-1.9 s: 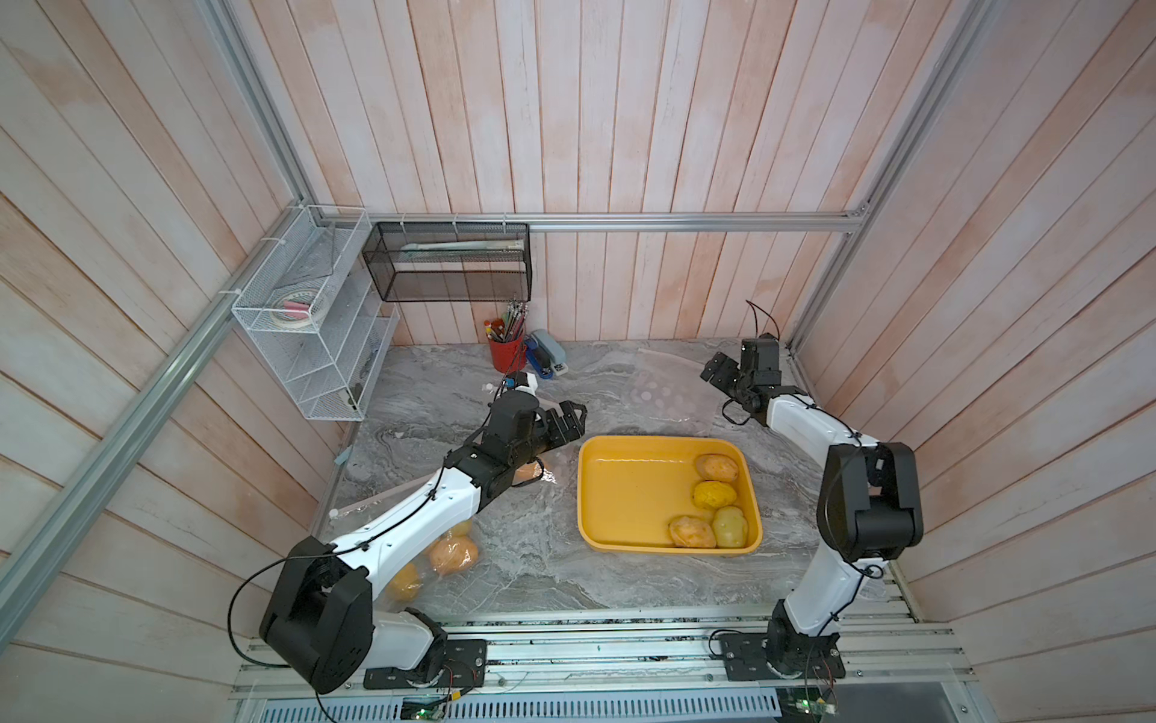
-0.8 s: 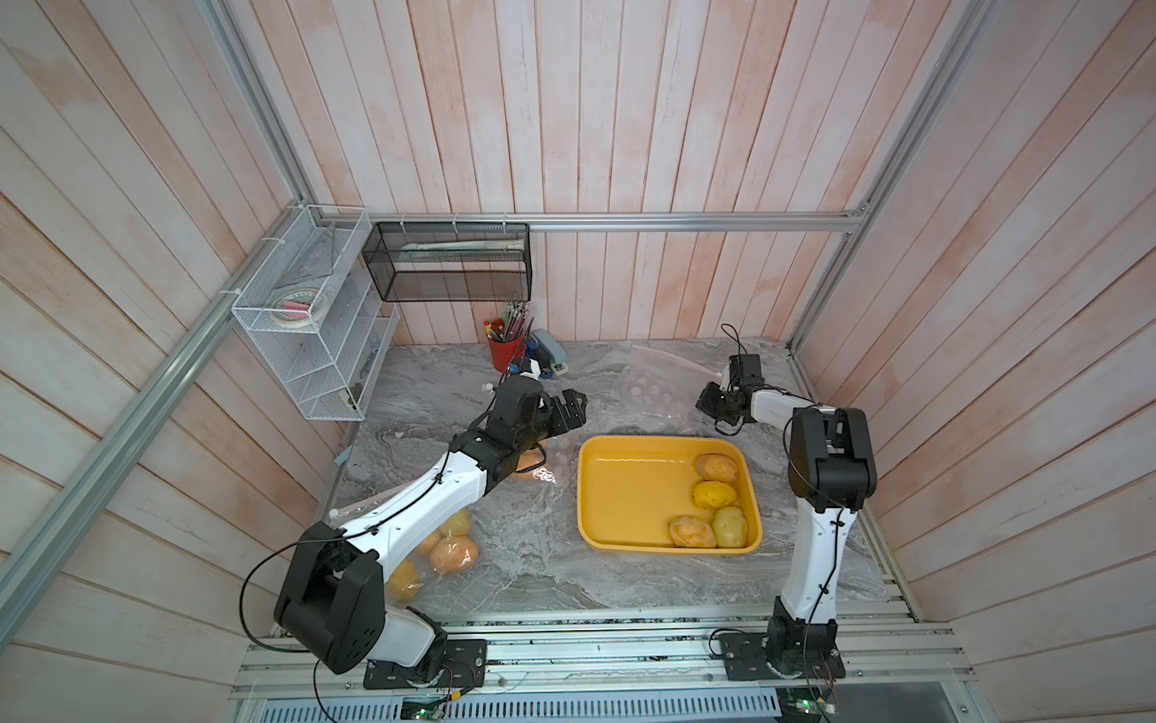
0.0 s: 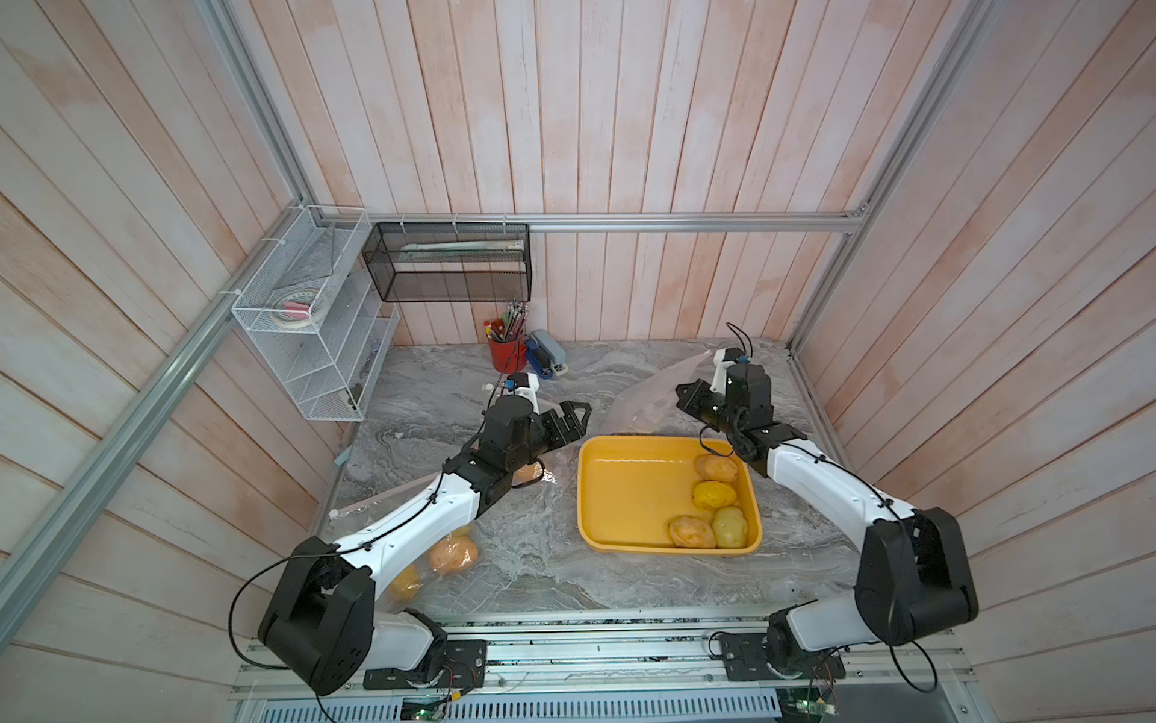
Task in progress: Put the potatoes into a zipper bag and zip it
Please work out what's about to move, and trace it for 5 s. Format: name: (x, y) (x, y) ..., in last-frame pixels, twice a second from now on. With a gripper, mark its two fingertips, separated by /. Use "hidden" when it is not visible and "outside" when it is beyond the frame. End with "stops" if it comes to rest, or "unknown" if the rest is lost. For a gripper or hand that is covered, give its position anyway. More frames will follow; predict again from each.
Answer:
clear zipper bag: (654, 401) (648, 431) (631, 445) (623, 445) (589, 450) (569, 474) (566, 475) (565, 475) (565, 475) (565, 475) (562, 466)
robot's left gripper: (558, 422)/(591, 409) (591, 460)/(620, 443) (594, 457)/(623, 438) (598, 446)/(605, 441) (565, 441)/(566, 441) (535, 503)/(536, 503) (528, 506)/(529, 506) (527, 506)/(527, 506) (527, 506)/(527, 506) (524, 507)/(528, 506) (482, 480)/(512, 462)
robot's right gripper: (678, 387)/(678, 388) (662, 412)/(663, 412) (647, 426)/(647, 427) (633, 434)/(633, 434) (654, 426)/(675, 432) (680, 441)/(696, 451) (642, 458)/(652, 466) (620, 459)/(627, 465) (605, 456)/(609, 460) (606, 457)/(606, 458) (605, 439)/(605, 439)

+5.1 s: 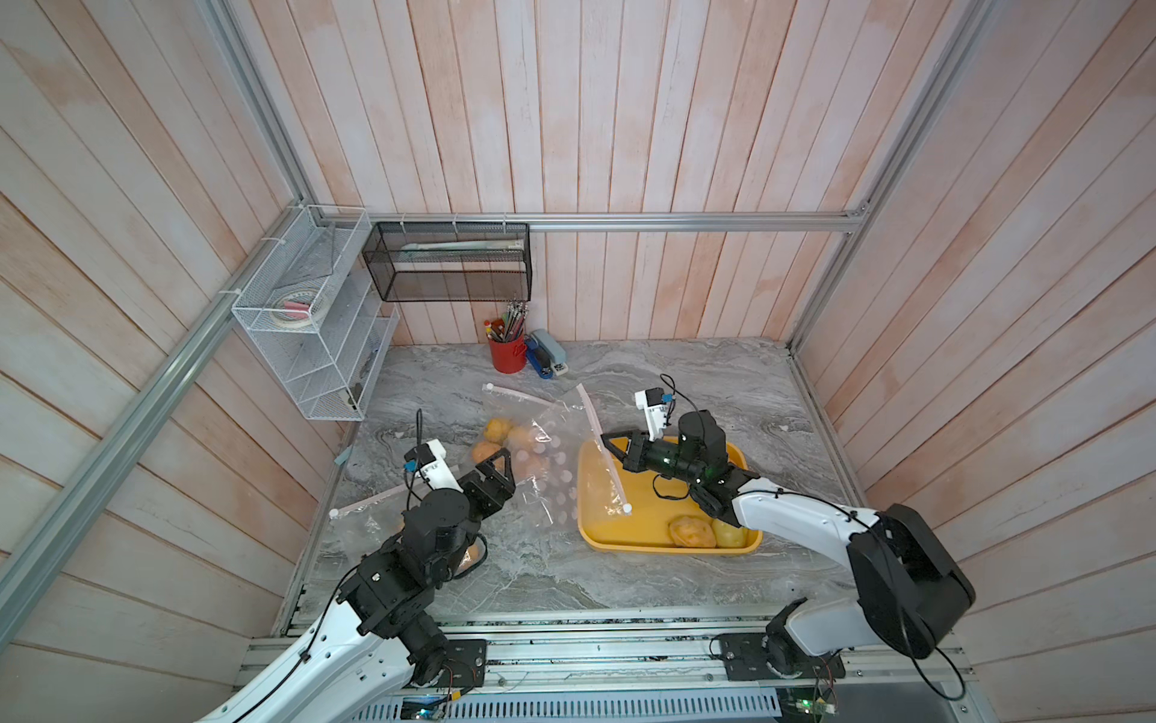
clear zipper bag: (562, 465) (549, 471) (547, 474) (547, 474) (544, 476) (539, 486) (536, 502) (535, 515) (536, 525) stops
robot's left gripper: (478, 472)/(508, 452) (541, 458)/(579, 448) (560, 450)/(587, 445) (566, 448)/(578, 445) (567, 452)/(568, 452) (549, 443)/(550, 443) (529, 444)/(530, 444) (540, 491)/(541, 491) (553, 483)/(554, 482) (541, 495)/(542, 495) (542, 496)/(543, 496)
robot's right gripper: (600, 439)/(601, 439) (586, 450)/(586, 450) (583, 451)/(583, 451) (584, 452)/(584, 452) (588, 448)/(588, 448) (607, 456)/(607, 456) (593, 464)/(594, 464) (601, 483)/(601, 483) (606, 503)/(613, 502) (600, 508)/(637, 502) (658, 492)/(704, 498)

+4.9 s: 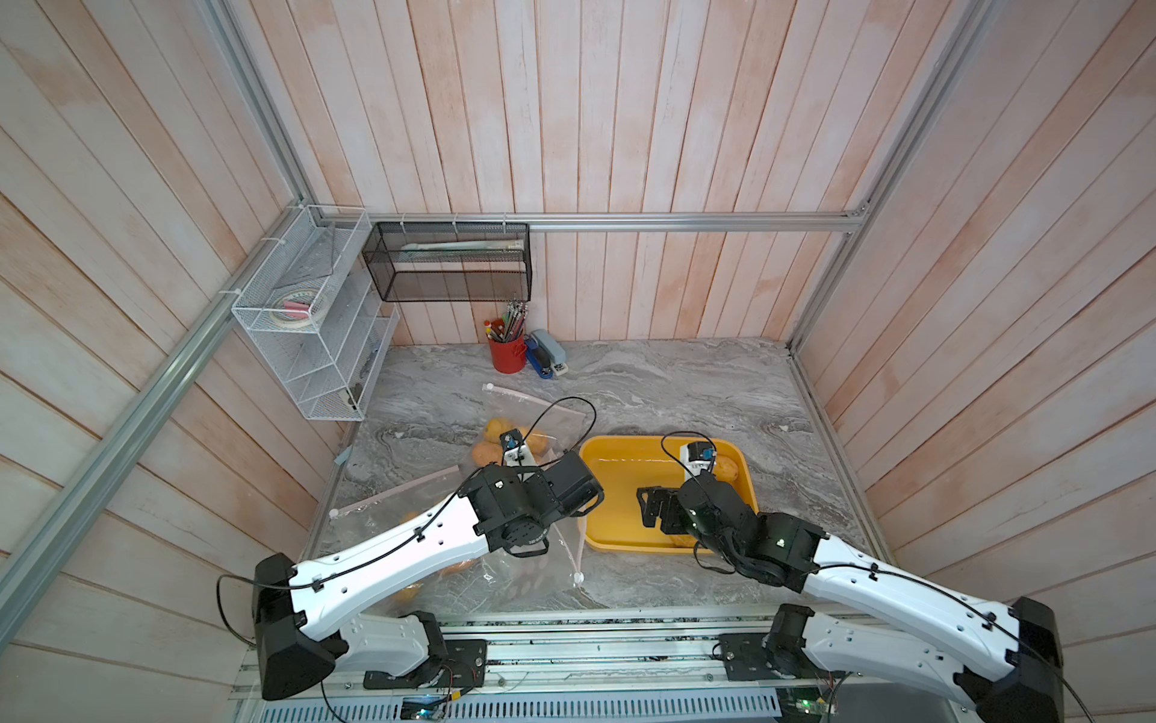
orange-brown potato: hidden hidden hidden (681, 522) (646, 505) (621, 486) (604, 487) (592, 498) (585, 503) (540, 531) (524, 540)
robot's left gripper: (541, 495)/(542, 495) (543, 494)/(544, 494) (544, 493)/(545, 493) (546, 493)/(547, 493) (559, 490)/(560, 490) (565, 488)/(566, 488) (568, 489)/(568, 489) (565, 481)/(566, 481) (561, 477)/(561, 477) (554, 473)/(555, 473) (548, 480)/(549, 480)
robot's right gripper: (640, 491)/(685, 493) (673, 520)/(719, 528) (665, 522)/(706, 527) (668, 514)/(698, 519) (639, 483)/(664, 484) (601, 466)/(619, 461) (586, 495)/(598, 472) (580, 512)/(588, 480) (573, 516)/(586, 486) (569, 504)/(592, 469) (683, 421)/(722, 430)

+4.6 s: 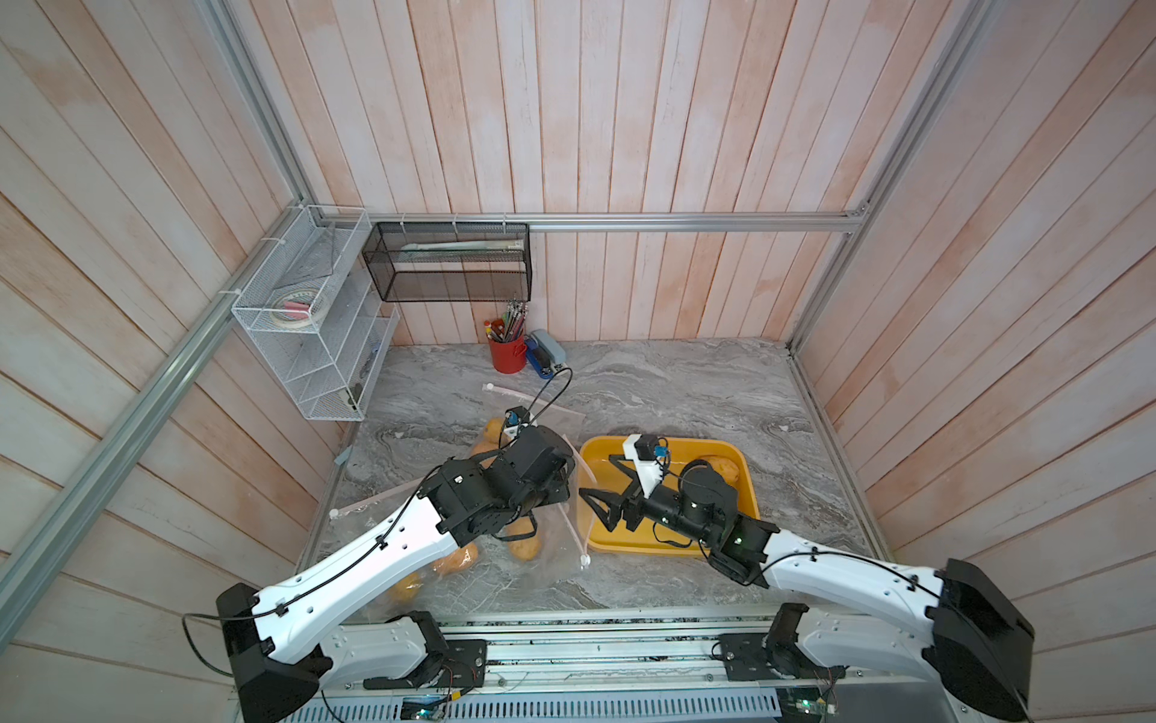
yellow potato: hidden hidden hidden hidden (713, 493) (710, 486) (690, 465) (614, 481) (593, 486) (590, 485) (582, 491)
robot's right gripper: (581, 489)/(609, 459) (699, 434)/(743, 447) (699, 476)/(744, 490) (699, 483)/(741, 498) (691, 491)/(724, 500) (690, 483)/(723, 493) (670, 462)/(698, 464) (598, 490)/(620, 472) (572, 501)/(595, 481) (569, 499)/(595, 480) (574, 494)/(606, 478)

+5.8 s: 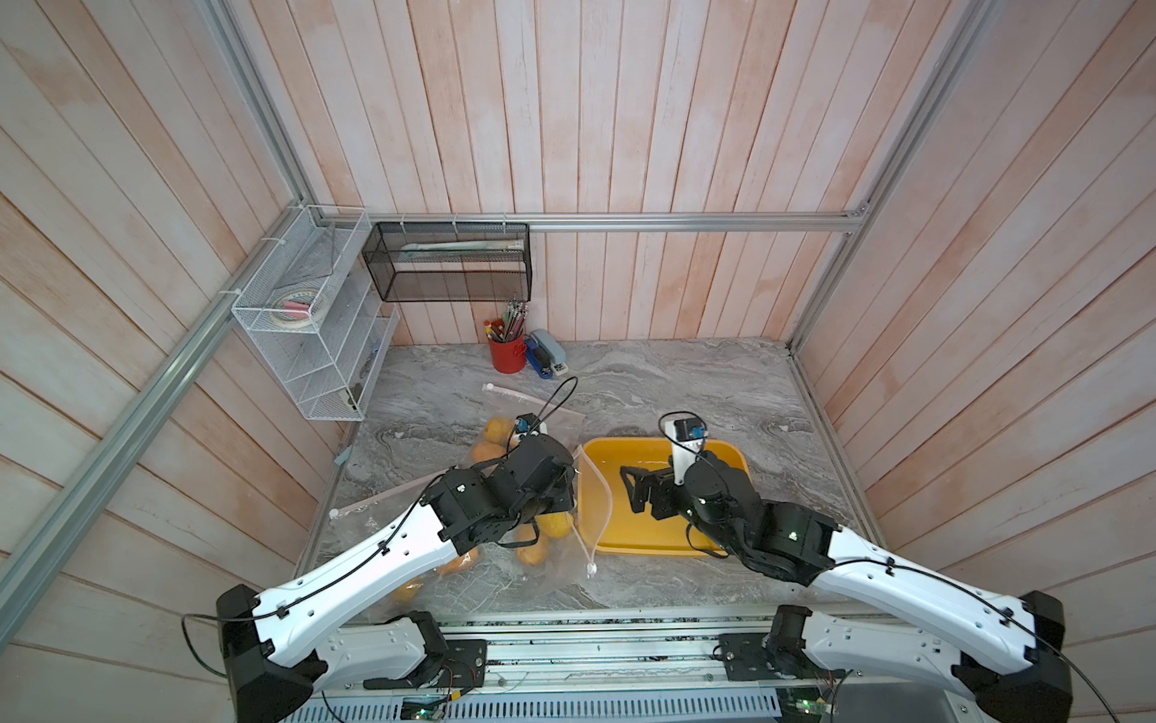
orange-brown potato: hidden (717, 481) (717, 481) (716, 479) (715, 470) (686, 462) (632, 457) (580, 483) (578, 481) (574, 490) (571, 506)
robot's right gripper: (623, 468)/(669, 459) (711, 447)/(756, 467) (697, 471)/(743, 479) (691, 481)/(733, 486) (697, 480)/(729, 484) (695, 453)/(726, 460) (616, 473)/(643, 463) (566, 504)/(592, 489) (562, 503)/(589, 489) (562, 502)/(596, 487) (573, 498)/(610, 481)

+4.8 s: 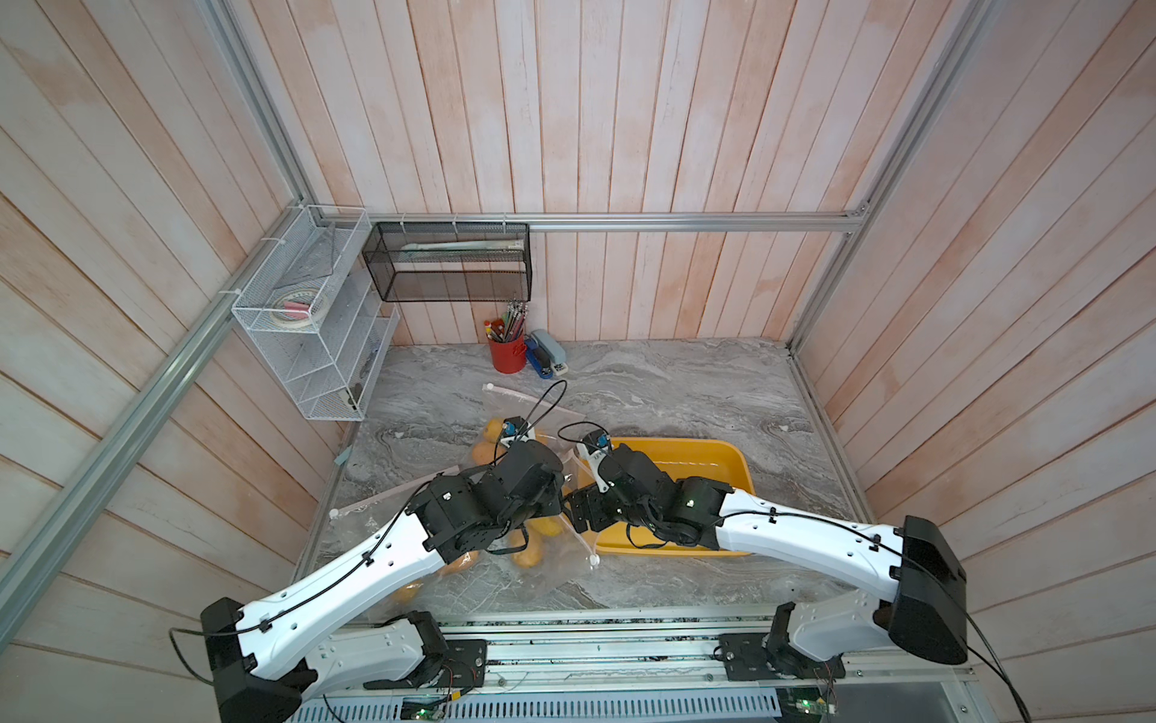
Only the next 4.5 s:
greenish-yellow potato: hidden (721, 528) (721, 528) (721, 528) (710, 528) (704, 528) (706, 517) (697, 483) (614, 490) (583, 492)
robot's right gripper: (560, 503)/(596, 486) (627, 471)/(669, 464) (701, 487)/(748, 501) (694, 522)/(737, 532) (687, 523)/(724, 532) (684, 517)/(715, 525) (686, 500)/(716, 508) (678, 476)/(703, 478) (591, 497)/(614, 486) (563, 498)/(587, 489)

